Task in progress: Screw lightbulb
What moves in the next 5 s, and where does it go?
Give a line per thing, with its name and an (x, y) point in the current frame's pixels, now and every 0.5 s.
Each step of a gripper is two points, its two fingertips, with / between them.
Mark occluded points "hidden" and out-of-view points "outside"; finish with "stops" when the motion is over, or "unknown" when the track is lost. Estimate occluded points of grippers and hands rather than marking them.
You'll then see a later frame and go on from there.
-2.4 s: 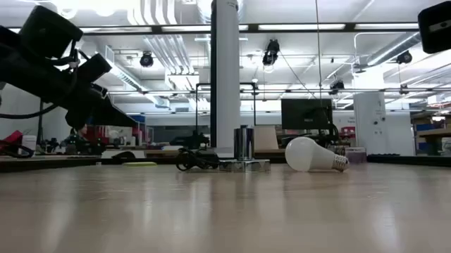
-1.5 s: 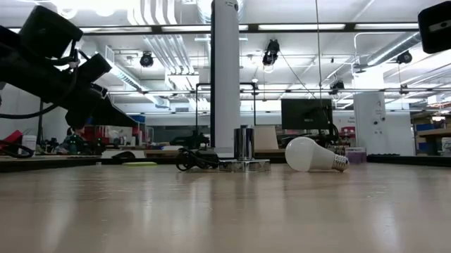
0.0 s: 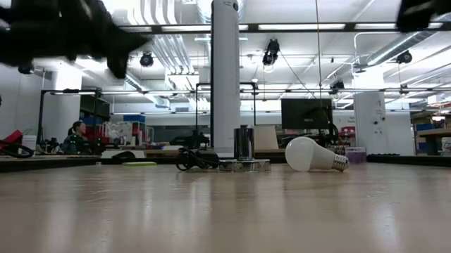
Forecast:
white light bulb: (314, 155) (314, 155) (314, 155) (314, 155) (314, 155) (314, 155) (313, 155) (310, 155) (291, 113) (276, 71) (266, 70)
robot's left gripper: (154, 35)/(153, 35) (179, 10)/(179, 10) (190, 33)/(190, 33) (193, 45)/(193, 45) (217, 52)/(217, 52) (194, 98)/(194, 98) (191, 107)/(191, 107) (188, 111)/(188, 111) (196, 96)/(196, 96) (202, 60)/(202, 60) (200, 43)/(200, 43)
robot's right gripper: outside (362, 7)/(358, 11) (333, 36)/(331, 38) (327, 21)/(325, 24) (322, 49)/(322, 51) (326, 102)/(323, 104) (326, 150)/(321, 147) (321, 174)/(317, 168) (299, 134)/(299, 133) (265, 63)/(267, 68) (255, 84)/(258, 87)

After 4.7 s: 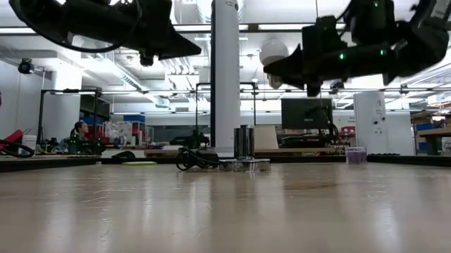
white light bulb: (274, 61) (261, 76) (248, 91) (244, 103) (242, 108) (243, 110) stops
robot's left gripper: (200, 50)/(200, 50) (200, 43)/(200, 43) (200, 54)/(200, 54) (201, 89)/(201, 89) (218, 102)/(218, 102) (227, 97)/(227, 97) (233, 94)/(233, 94) (232, 96)/(232, 96) stops
robot's right gripper: (266, 72)/(268, 76) (246, 95)/(249, 97) (238, 102)/(242, 104) (236, 113)/(240, 115) (237, 121)/(241, 121) (237, 123)/(242, 123) (236, 123)/(242, 124) (236, 124)/(245, 127) (238, 121)/(247, 123) stops

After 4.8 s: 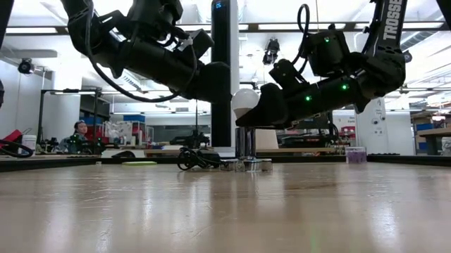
robot's left gripper: (231, 97)/(231, 97) (231, 97)/(231, 97) (231, 97)/(231, 97) (231, 98)/(231, 98) (230, 99)/(230, 99) (230, 100)/(230, 100) (210, 105)/(210, 105) (205, 90)/(205, 90) (208, 90)/(208, 90) (213, 83)/(213, 83) (224, 86)/(224, 86)
robot's right gripper: (239, 122)/(247, 124) (238, 123)/(247, 124) (239, 125)/(248, 125) (239, 125)/(248, 126) (242, 126)/(251, 127) (247, 130)/(255, 129) (264, 138)/(270, 136) (274, 107)/(276, 108) (274, 103)/(274, 103) (269, 96)/(269, 96) (269, 99)/(269, 99)

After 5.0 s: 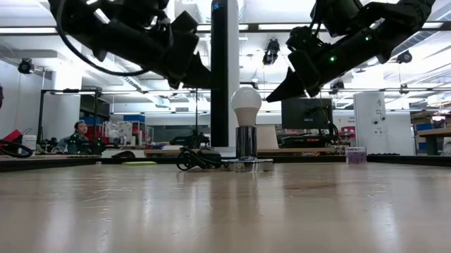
robot's left gripper: (224, 86)/(224, 86) (235, 96)/(235, 96) (233, 100)/(233, 100) (227, 100)/(227, 100) (232, 100)/(232, 100) (223, 109)/(223, 109) (229, 102)/(229, 102) (228, 102)/(228, 102) (235, 98)/(235, 98) (230, 107)/(230, 107) (229, 103)/(229, 103)

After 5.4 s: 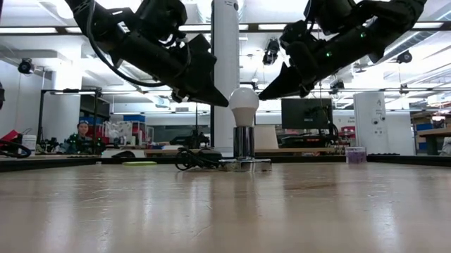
robot's right gripper: (261, 97)/(261, 97) (266, 104)/(266, 104) (261, 97)/(261, 97) (267, 105)/(267, 105) (262, 98)/(262, 98) (270, 109)/(270, 109) (261, 102)/(261, 102) (264, 106)/(264, 106) (261, 104)/(261, 104) stops

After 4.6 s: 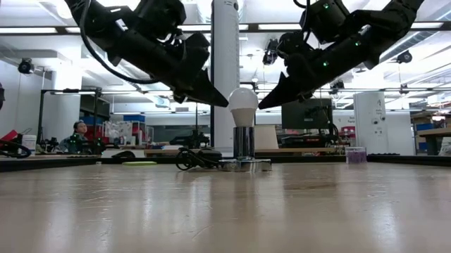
robot's left gripper: (227, 104)/(227, 104) (220, 112)/(220, 112) (227, 103)/(227, 103) (226, 105)/(226, 105) (224, 107)/(224, 107) (225, 103)/(225, 103) (225, 107)/(225, 107) (215, 120)/(215, 120) (226, 105)/(226, 105) (221, 113)/(221, 113) (225, 107)/(225, 107)
robot's right gripper: (260, 104)/(260, 104) (263, 110)/(263, 110) (259, 103)/(259, 103) (257, 101)/(257, 101) (257, 101)/(257, 101) (263, 109)/(263, 109) (258, 102)/(258, 102) (266, 114)/(266, 114) (258, 102)/(258, 102) (263, 111)/(263, 111) (258, 103)/(258, 103)

